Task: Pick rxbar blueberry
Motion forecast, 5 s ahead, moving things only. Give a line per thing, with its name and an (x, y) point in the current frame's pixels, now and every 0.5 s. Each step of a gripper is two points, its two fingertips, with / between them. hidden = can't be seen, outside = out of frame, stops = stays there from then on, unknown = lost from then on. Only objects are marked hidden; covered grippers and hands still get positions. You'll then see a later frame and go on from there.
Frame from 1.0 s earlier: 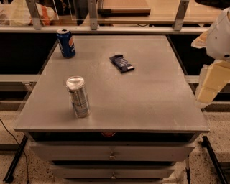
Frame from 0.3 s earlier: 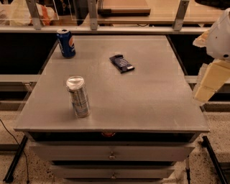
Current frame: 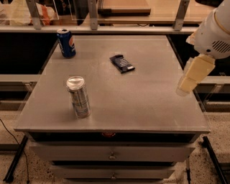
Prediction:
robot gripper: (181, 93)/(180, 83) (160, 82)/(162, 73) (146, 74)/(151, 66) (139, 75)/(144, 67) (124, 72)/(130, 63) (113, 69)/(120, 60) (107, 69)/(114, 60) (103, 69)/(111, 60) (104, 70)/(112, 60) (105, 70)/(111, 61) (107, 68)/(110, 64)

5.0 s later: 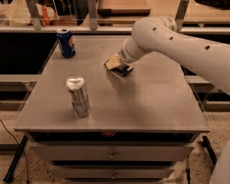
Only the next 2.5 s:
dark blue rxbar snack bar: (119, 66) (119, 65) (124, 59) (127, 50) (129, 46) (129, 44)
robot gripper: (107, 68)/(110, 64) (108, 65)/(111, 62) (112, 59)/(115, 56) (115, 50)/(118, 47) (117, 46)/(119, 43) (118, 45)/(120, 41)

